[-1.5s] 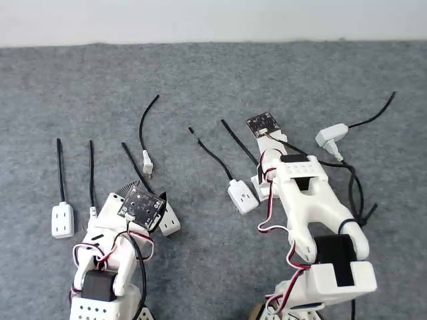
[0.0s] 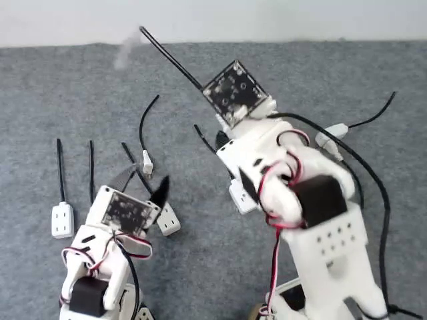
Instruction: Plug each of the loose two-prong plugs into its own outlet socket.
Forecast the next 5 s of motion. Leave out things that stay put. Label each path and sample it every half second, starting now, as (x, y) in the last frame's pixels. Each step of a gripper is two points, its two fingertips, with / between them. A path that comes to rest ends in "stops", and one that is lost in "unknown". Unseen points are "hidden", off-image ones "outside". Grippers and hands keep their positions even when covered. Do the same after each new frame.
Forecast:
white two-prong plug with black cord: (192, 80) (153, 93) (141, 113) (131, 130) (132, 133) (123, 148) (130, 161) (142, 173) (147, 166) (146, 167) hidden
left gripper: (138, 163)/(168, 175) (171, 167)/(201, 188) (174, 164)/(203, 194) (176, 165)/(205, 201) (179, 179)/(209, 214) (173, 174)/(201, 211) (174, 173)/(201, 210) (177, 174)/(202, 209) (180, 176)/(207, 211) (180, 175)/(208, 212) (180, 169)/(206, 208)
right gripper: (220, 130)/(233, 119) (194, 143)/(208, 132) (188, 164)/(201, 152) (183, 180)/(196, 168) (183, 183)/(195, 170) (179, 192)/(190, 178) (181, 198)/(192, 183) (186, 203)/(196, 187) (187, 196)/(197, 179) (185, 195)/(195, 178) (191, 201)/(199, 190)

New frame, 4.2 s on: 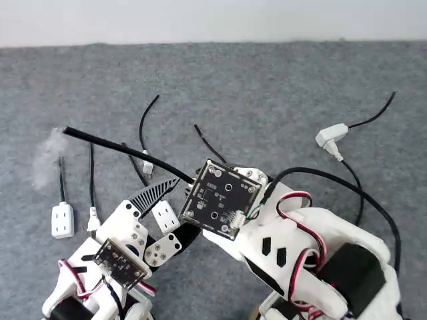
white two-prong plug with black cord: (147, 158) (145, 173) hidden hidden hidden hidden hidden (208, 267) stops
left gripper: (181, 177)/(209, 213) (180, 173)/(207, 211) (180, 167)/(206, 207) (181, 168)/(205, 208) (181, 170)/(205, 209) (172, 166)/(198, 199) (150, 154)/(181, 174) (127, 141)/(165, 149) (125, 140)/(163, 146) stops
right gripper: (186, 189)/(197, 172) (185, 199)/(194, 182) (193, 202)/(200, 193) (191, 205)/(197, 198) (187, 215)/(193, 207) (189, 217)/(197, 206) (201, 206)/(213, 191) (213, 195)/(230, 175) (211, 208)/(232, 190) (207, 230)/(228, 212) (200, 231)/(221, 215)

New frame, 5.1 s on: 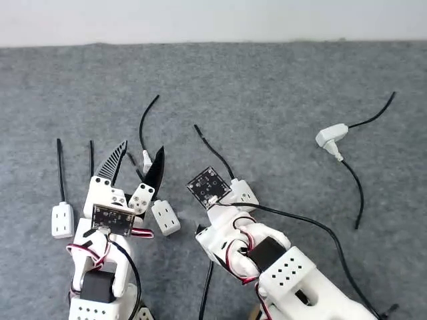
right gripper: (198, 231)/(220, 215) (199, 236)/(223, 225) (191, 245)/(215, 235) (191, 245)/(215, 235) (191, 245)/(215, 235) (192, 242)/(211, 235) (192, 243)/(207, 236) (195, 247)/(211, 238) (203, 235)/(221, 223) (205, 233)/(227, 223) (197, 232)/(220, 225)

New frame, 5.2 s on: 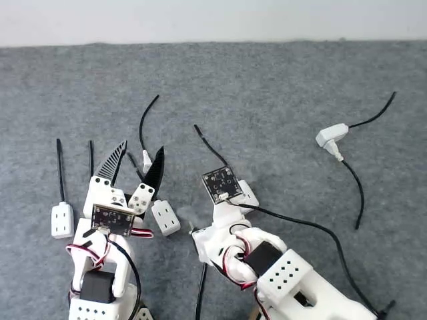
white two-prong plug with black cord: (204, 267) (204, 267) (204, 267) (204, 267) (204, 267) (206, 267) (206, 267) (204, 267) (199, 267) (217, 261) (232, 247)
right gripper: (193, 231)/(217, 225) (192, 236)/(217, 229) (191, 237)/(216, 229) (189, 235)/(213, 228) (188, 237)/(212, 230) (191, 239)/(212, 232) (192, 240)/(210, 233) (194, 240)/(209, 235) (194, 238)/(205, 234) (208, 222)/(219, 217) (215, 201)/(225, 194)

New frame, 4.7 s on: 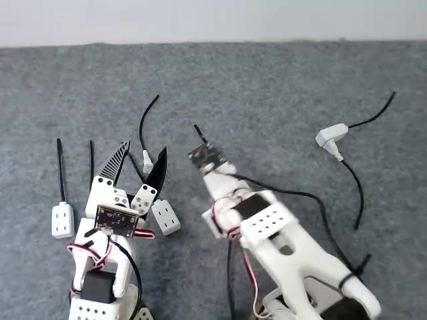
white two-prong plug with black cord: (229, 258) (235, 240) (235, 232) (236, 228) (225, 238) hidden hidden hidden (292, 218) (283, 209) (276, 195)
left gripper: (130, 140)/(166, 146) (130, 140)/(166, 146) (141, 148)/(176, 159) (148, 153)/(183, 169) (153, 156)/(188, 176) (158, 156)/(191, 177) (151, 156)/(185, 174) (140, 150)/(176, 163) (129, 142)/(166, 150) stops
right gripper: (218, 212)/(229, 206) (212, 194)/(223, 187) (201, 191)/(210, 182) (189, 194)/(197, 183) (182, 200)/(188, 188) (186, 199)/(193, 187) (191, 199)/(198, 187) (213, 210)/(216, 198) (240, 224)/(238, 212) (238, 219)/(235, 207) (235, 205)/(232, 194)

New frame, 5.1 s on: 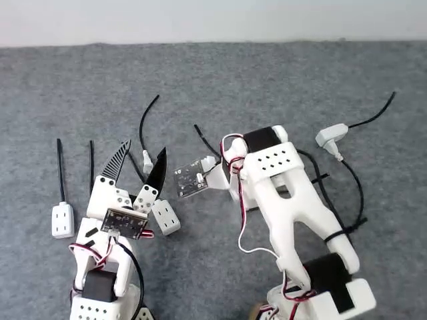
white two-prong plug with black cord: (276, 192) (276, 192) (275, 191) (270, 180) (276, 171) (281, 167) (277, 168) (273, 170) stops
left gripper: (131, 139)/(165, 147) (121, 133)/(159, 140) (112, 120)/(153, 126) (125, 110)/(166, 116) (132, 107)/(171, 112) stops
right gripper: (235, 202)/(232, 191) (235, 202)/(231, 191) (234, 201)/(231, 190) (230, 193)/(226, 181) (237, 188)/(233, 177) (244, 187)/(239, 177) (241, 190)/(236, 179) (238, 192)/(232, 182) stops

